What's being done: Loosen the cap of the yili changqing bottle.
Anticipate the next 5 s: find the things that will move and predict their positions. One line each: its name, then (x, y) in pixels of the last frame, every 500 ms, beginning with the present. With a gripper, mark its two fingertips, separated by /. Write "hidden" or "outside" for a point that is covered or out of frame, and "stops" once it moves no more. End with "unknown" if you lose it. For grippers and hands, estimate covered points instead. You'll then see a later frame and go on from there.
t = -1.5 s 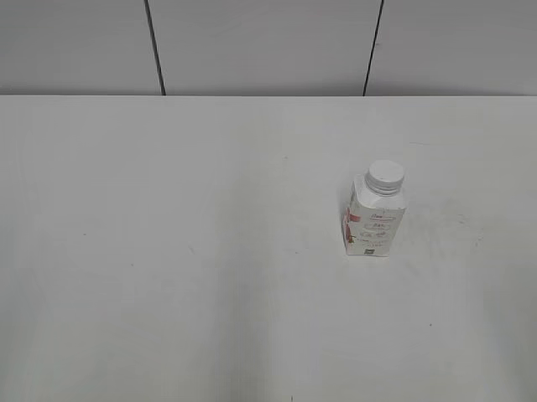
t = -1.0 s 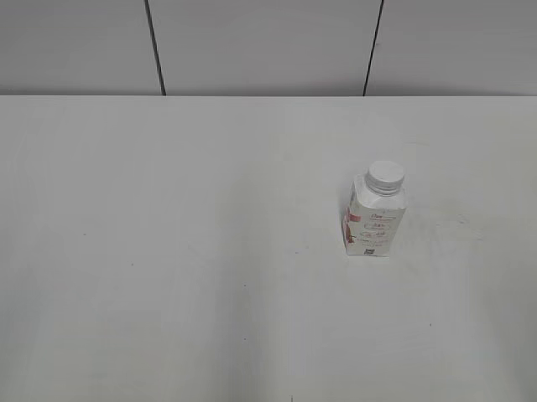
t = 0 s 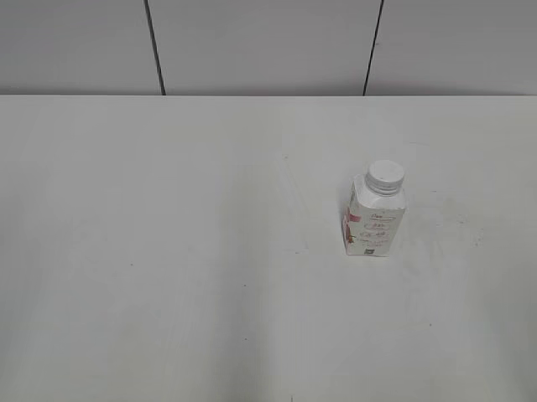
robot's left gripper: outside outside outside outside/(14, 90) (66, 72)/(98, 80) (122, 111)/(151, 121) (171, 109)/(191, 114) (231, 164)/(237, 182) (293, 190)/(298, 218) (329, 194)/(339, 229) (355, 194)/(365, 230)

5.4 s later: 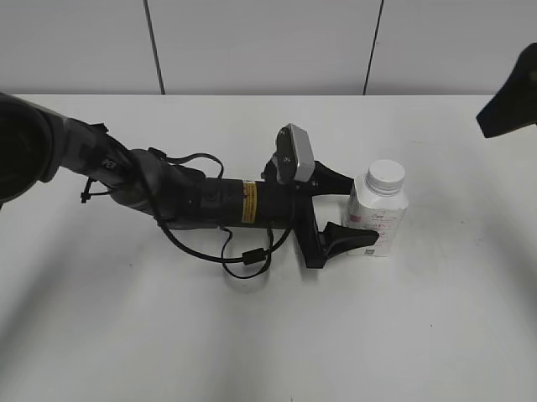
white screw cap: (386, 174) (386, 172) (386, 172) (386, 172) (386, 172) (386, 172) (386, 172) (388, 172) (387, 168) (396, 148) (409, 131)
robot's left gripper: (366, 198)/(377, 234) (368, 205)/(377, 234) stops
robot's right gripper: (487, 129)/(531, 118) (418, 114)/(461, 105) (387, 121)/(431, 115) (364, 155)/(407, 143) (359, 175)/(400, 163) (369, 170)/(408, 163) (372, 182)/(408, 175) (376, 183)/(403, 175) (393, 185)/(383, 162) (405, 164)/(393, 139) (393, 142)/(419, 131)

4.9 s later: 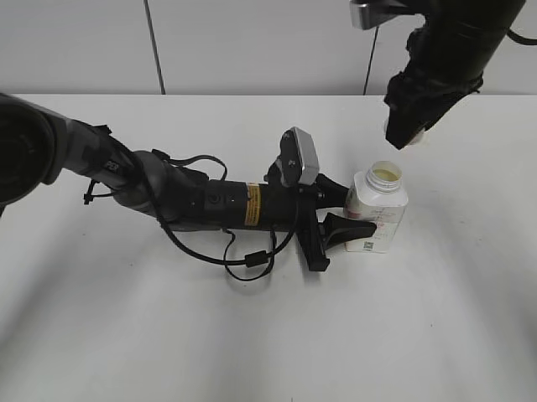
white screw cap: (405, 131) (428, 127) (452, 171) (469, 218) (457, 224) stops
robot's left gripper: (369, 208)/(376, 230) (369, 209)/(376, 230) (369, 209)/(376, 230) (369, 209)/(376, 230) (369, 208)/(376, 230) (338, 196)/(348, 228) (294, 151)/(303, 179) (224, 85)/(248, 111) (104, 89)/(136, 110) (74, 159)/(109, 174) (13, 171)/(55, 179)
robot's right gripper: (396, 144)/(416, 128) (399, 137)/(431, 133) (476, 184)/(510, 183) (453, 223)/(481, 221) (445, 225)/(488, 222) (450, 219)/(494, 216) (461, 186)/(507, 182) (481, 132)/(530, 125) (500, 107)/outside (532, 96)/outside outside

